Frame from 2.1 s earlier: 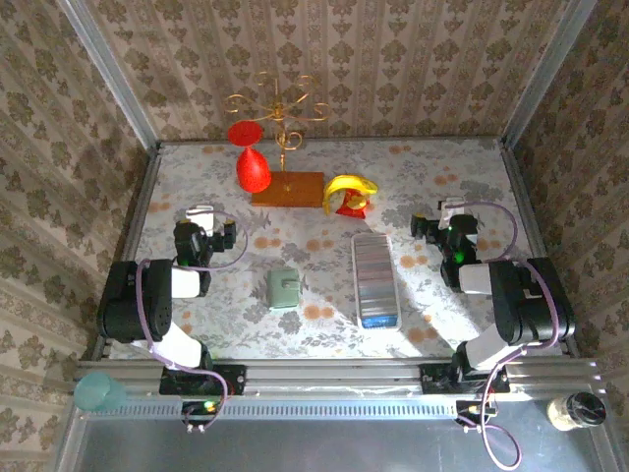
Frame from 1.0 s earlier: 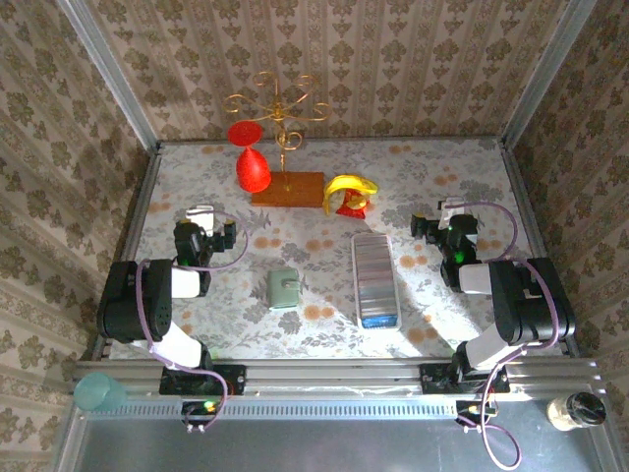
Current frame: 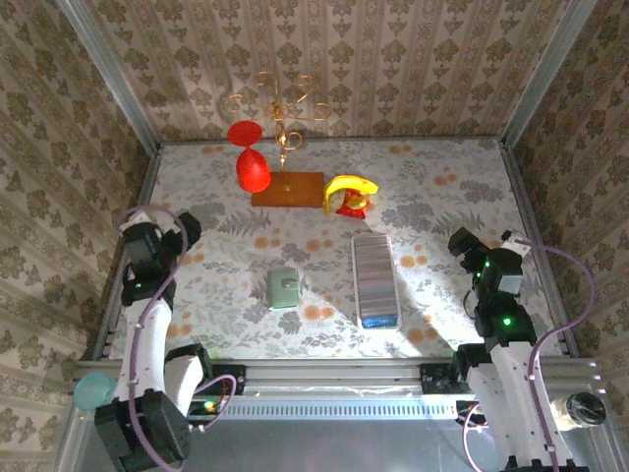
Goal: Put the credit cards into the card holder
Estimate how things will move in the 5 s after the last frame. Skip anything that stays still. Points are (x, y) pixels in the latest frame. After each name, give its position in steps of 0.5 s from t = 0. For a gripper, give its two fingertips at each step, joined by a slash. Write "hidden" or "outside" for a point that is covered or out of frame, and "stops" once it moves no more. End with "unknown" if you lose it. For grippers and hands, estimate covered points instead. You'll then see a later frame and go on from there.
green card holder: (284, 289) (284, 289) (284, 289) (284, 289) (284, 289) (284, 289) (285, 288) (286, 288) (284, 275) (282, 257) (286, 250)
robot's left gripper: (161, 240)/(188, 218) (229, 270)/(255, 256) (250, 301)/(270, 291) (256, 301)/(271, 293) (257, 298)/(271, 289) (259, 300)/(272, 291) (266, 299)/(278, 291) (273, 298)/(278, 294) (277, 286)/(279, 286) (273, 265)/(274, 264) (279, 257)/(279, 257)
robot's right gripper: (464, 231)/(493, 252) (395, 226)/(425, 235) (315, 278)/(329, 277) (297, 279)/(303, 279) (297, 276)/(300, 277) (297, 278)/(300, 278) (301, 281)/(304, 281) (301, 281)/(304, 281) (301, 277)/(309, 278) (290, 254)/(306, 257) (283, 245)/(298, 249)

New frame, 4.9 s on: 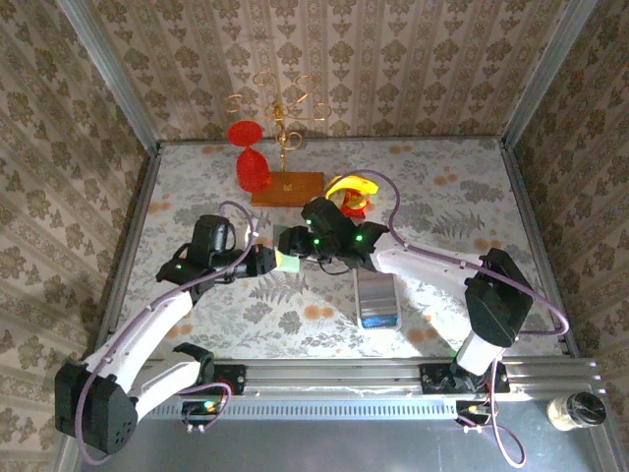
green card holder: (286, 250) (286, 249) (287, 251) (286, 256) (290, 264) (296, 279) (291, 287) (293, 284) stops
robot's left gripper: (278, 258)/(279, 258) (279, 257)/(280, 257) (281, 258)/(281, 258) (280, 262)/(280, 262) (279, 268)/(279, 268) (287, 285)/(290, 284) (264, 290)/(288, 283) (271, 281)/(296, 272) (278, 278)/(302, 268) stops
robot's right gripper: (283, 246)/(298, 250) (289, 248)/(300, 252) (294, 251)/(301, 253) (296, 254)/(296, 254) (317, 262)/(317, 262) (319, 273)/(319, 273) (320, 276)/(320, 276) (314, 268)/(314, 268) stops

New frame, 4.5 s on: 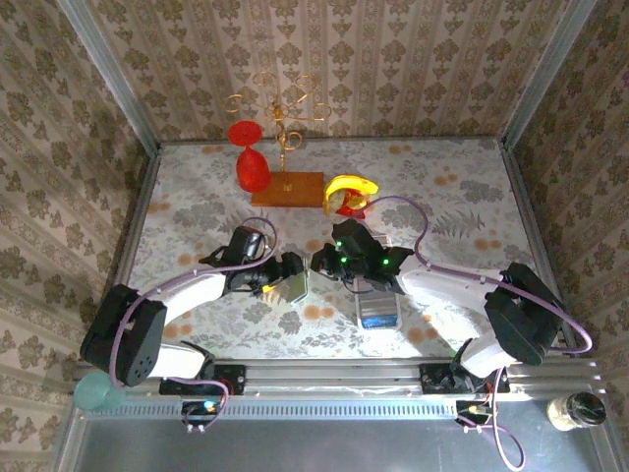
green card holder: (296, 282) (296, 284) (296, 285) (296, 286) (294, 290) (295, 291) (298, 290) (302, 292) stops
robot's left gripper: (277, 281)/(301, 268) (276, 282)/(299, 267) (278, 283)/(300, 267) (275, 282)/(292, 270) (264, 285)/(272, 280) (268, 290)/(268, 290) (271, 286)/(271, 286) (275, 287)/(275, 287) stops
robot's right gripper: (313, 265)/(313, 265) (313, 265)/(313, 265) (312, 264)/(312, 264) (323, 273)/(323, 273) (337, 279)/(337, 279) (333, 271)/(346, 275) (316, 267)/(331, 267) (309, 291)/(323, 291) (310, 296)/(324, 296) (304, 296)/(320, 298) (294, 293)/(309, 296)

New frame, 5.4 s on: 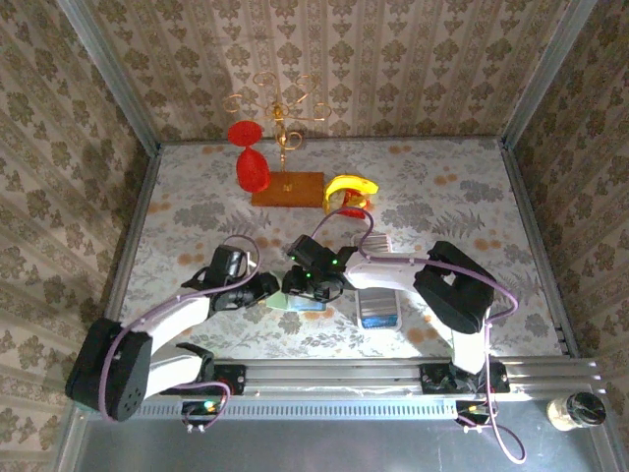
robot's left gripper: (270, 290)/(278, 286) (261, 293)/(262, 292) (265, 295)/(266, 295) (270, 298)/(270, 298) (271, 298)/(271, 297) (269, 299)/(273, 296) (249, 297)/(262, 290) (251, 283)/(264, 278) (255, 281)/(265, 277) stops
robot's right gripper: (288, 291)/(302, 294) (287, 292)/(299, 295) (280, 292)/(292, 295) (272, 287)/(284, 291) (262, 271)/(275, 276) (287, 258)/(300, 262) (335, 247)/(355, 235) (395, 322)/(390, 288) (381, 325)/(372, 297) (376, 321)/(367, 297) (376, 319)/(369, 301)

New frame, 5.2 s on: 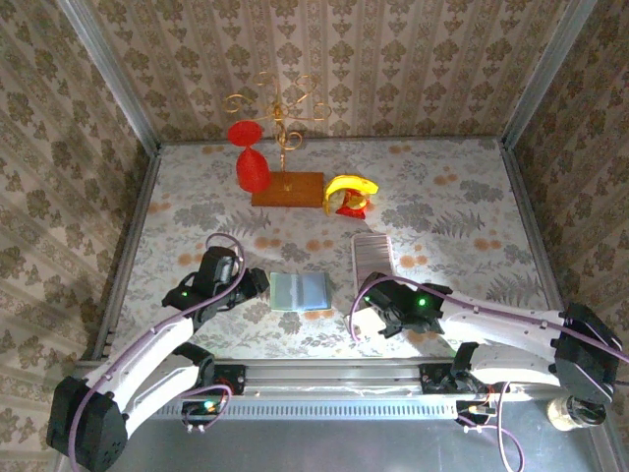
blue credit card: hidden hidden hidden hidden hidden (326, 280) (314, 287) (306, 289) (303, 289) stops
robot's left gripper: (258, 282)/(266, 278) (258, 282)/(265, 279) (259, 284)/(266, 281) (260, 284)/(266, 281) (258, 283)/(263, 281) (262, 283)/(262, 283) (265, 281)/(265, 280) (271, 283)/(271, 283) (272, 291)/(273, 291) (270, 296)/(270, 296) (271, 296)/(271, 296)
robot's right gripper: (377, 318)/(371, 304) (377, 315)/(373, 307) (378, 313)/(376, 308) (380, 311)/(379, 307) (386, 315)/(386, 315) (346, 287)/(346, 287) (317, 280)/(317, 280) (310, 281)/(310, 281) (307, 282)/(307, 282) stops

